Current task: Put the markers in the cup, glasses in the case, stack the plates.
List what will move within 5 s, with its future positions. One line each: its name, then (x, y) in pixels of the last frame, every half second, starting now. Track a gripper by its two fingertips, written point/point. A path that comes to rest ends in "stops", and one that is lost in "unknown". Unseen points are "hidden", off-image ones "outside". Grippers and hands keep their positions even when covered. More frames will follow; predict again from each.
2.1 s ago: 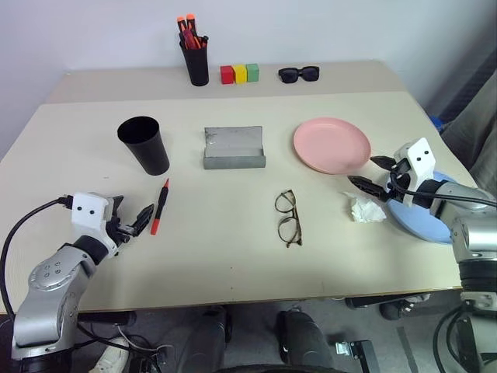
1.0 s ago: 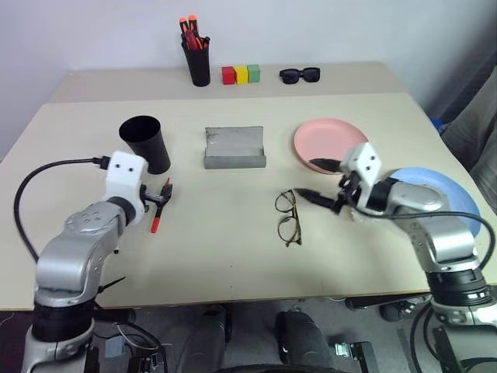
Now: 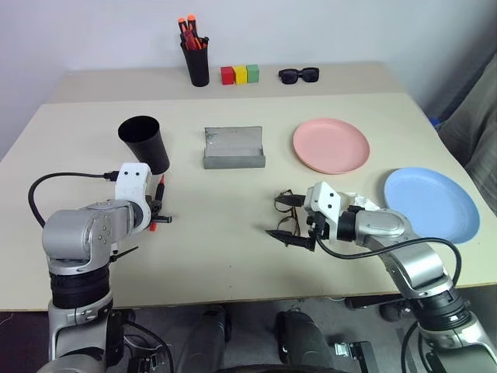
red and black marker: (158, 203) (150, 154) (136, 114) (141, 102) hidden (137, 134) (137, 134) (137, 134) (137, 134) hidden hidden
white marker with black cap: hidden hidden hidden hidden hidden (114, 228) (114, 228) (96, 139) (82, 89) (90, 130) (98, 171)
left gripper: (154, 202)/(161, 203) (145, 159)/(152, 160) (133, 121)/(140, 122) (120, 101)/(141, 103) (91, 113)/(126, 110) (52, 165)/(93, 161) (99, 211)/(122, 210) (91, 124)/(98, 123) (80, 66)/(90, 64) (90, 79)/(111, 75) (101, 92)/(131, 86)
right gripper: (274, 199)/(265, 231) (261, 175)/(247, 204) (252, 150)/(233, 177) (245, 136)/(222, 162) (244, 142)/(223, 170) (249, 163)/(235, 195) (251, 171)/(240, 204) (260, 135)/(242, 162) (267, 111)/(242, 132) (268, 115)/(242, 136) (268, 120)/(242, 140)

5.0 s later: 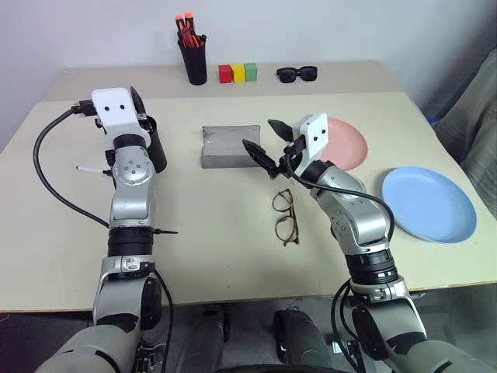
white marker with black cap: (98, 171) hidden hidden hidden hidden hidden hidden (81, 53) hidden hidden hidden
left gripper: (101, 92)/(131, 86) (91, 127)/(120, 124) (90, 165)/(116, 163) (93, 170)/(108, 167) (99, 175)/(107, 173) (108, 188)/(115, 185) (94, 159)/(101, 157) (84, 68)/(92, 68) (95, 80)/(112, 79) (106, 92)/(132, 90) (158, 113)/(190, 116)
right gripper: (268, 120)/(242, 140) (265, 124)/(240, 144) (264, 129)/(240, 149) (265, 135)/(241, 153) (264, 136)/(240, 155) (261, 138)/(237, 158) (259, 138)/(236, 158) (248, 140)/(228, 169) (248, 144)/(229, 173) (248, 148)/(230, 176) (261, 157)/(245, 186)

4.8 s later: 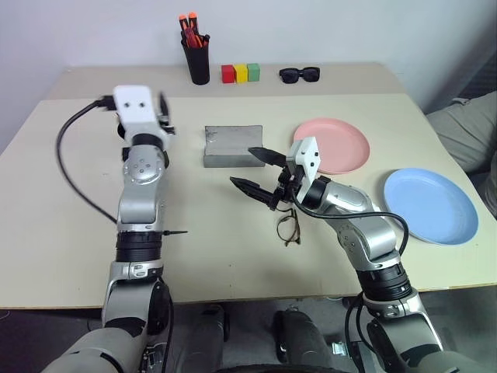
grey glasses case: (234, 148) (234, 148) (228, 146) (233, 171) (229, 182) (224, 187) stops
tortoiseshell eyeglasses: (289, 218) (289, 218) (289, 218) (289, 218) (289, 218) (289, 218) (288, 216) (283, 196) (241, 189) (227, 192) (227, 195)
left gripper: (124, 94)/(162, 92) (210, 141)/(233, 152) (221, 157)/(228, 161) (222, 187)/(226, 193) (221, 197)/(226, 214) (217, 204)/(222, 234) (205, 215)/(214, 245) (192, 203)/(207, 228) (173, 202)/(192, 223) (172, 196)/(191, 213) (190, 181)/(201, 191)
right gripper: (248, 149)/(230, 178) (281, 168)/(269, 199) (294, 186)/(284, 219) (301, 188)/(289, 217) (302, 198)/(289, 217) (300, 207)/(283, 213) (292, 208)/(287, 211) (287, 190)/(283, 193) (243, 182)/(240, 186) (238, 185)/(234, 191) (260, 185)/(255, 199)

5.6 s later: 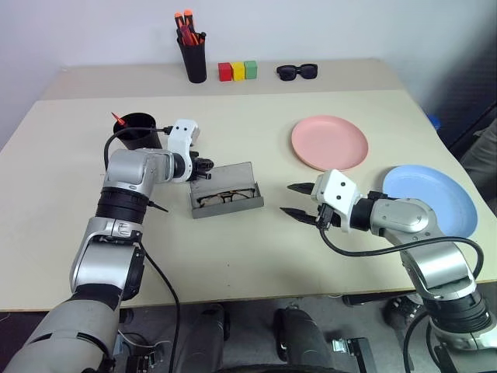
grey glasses case: (225, 190) (227, 192) (228, 195) (229, 198) (233, 207) (234, 209) (234, 209) (234, 209) (234, 209) (238, 209) (241, 209)
pink plate: (331, 145) (331, 145) (331, 145) (331, 145) (331, 145) (331, 143) (347, 132) (397, 132) (443, 191) (443, 197) (443, 203)
left gripper: (211, 162)/(214, 166) (209, 167)/(212, 171) (209, 167)/(211, 171) (214, 171)/(217, 175) (226, 186)/(229, 192) (226, 189)/(229, 195) (230, 192)/(234, 199) (258, 202)/(261, 209) (288, 210)/(290, 218) (283, 209)/(285, 217) (278, 209)/(281, 217)
right gripper: (287, 186)/(280, 207) (295, 182)/(287, 202) (293, 182)/(285, 202) (291, 181)/(283, 201) (292, 171)/(283, 189) (316, 161)/(313, 171) (333, 156)/(331, 163) (378, 160)/(376, 167) (419, 208)/(416, 215) (408, 193)/(404, 199) (397, 179)/(391, 184)

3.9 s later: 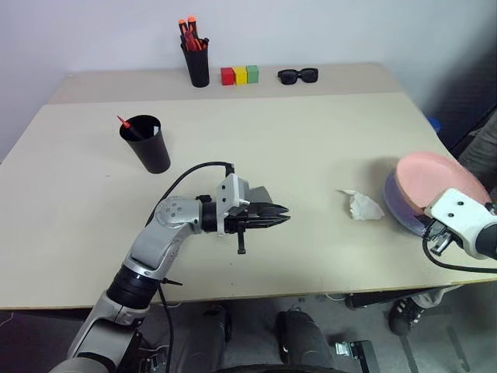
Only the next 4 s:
pink plate: (443, 190) (443, 196) (443, 202) (443, 205) (443, 205) (443, 205) (443, 205) (442, 204) (436, 200)
crumpled white tissue: (367, 208) (370, 209) (373, 209) (375, 209) (375, 209) (374, 208) (411, 181) (422, 193) (418, 200)
left gripper: (289, 210)/(290, 218) (284, 210)/(286, 217) (279, 209)/(281, 217) (276, 206)/(278, 214) (269, 203)/(272, 210) (270, 205)/(272, 212) (270, 206)/(272, 214) (254, 199)/(257, 205) (210, 190)/(213, 195)
right gripper: (422, 211)/(419, 218) (411, 196)/(406, 203) (400, 182)/(393, 187) (420, 172)/(414, 176) (420, 172)/(398, 195) (392, 197)/(373, 213) (420, 181)/(410, 191) (429, 167)/(407, 185) (396, 160)/(371, 183)

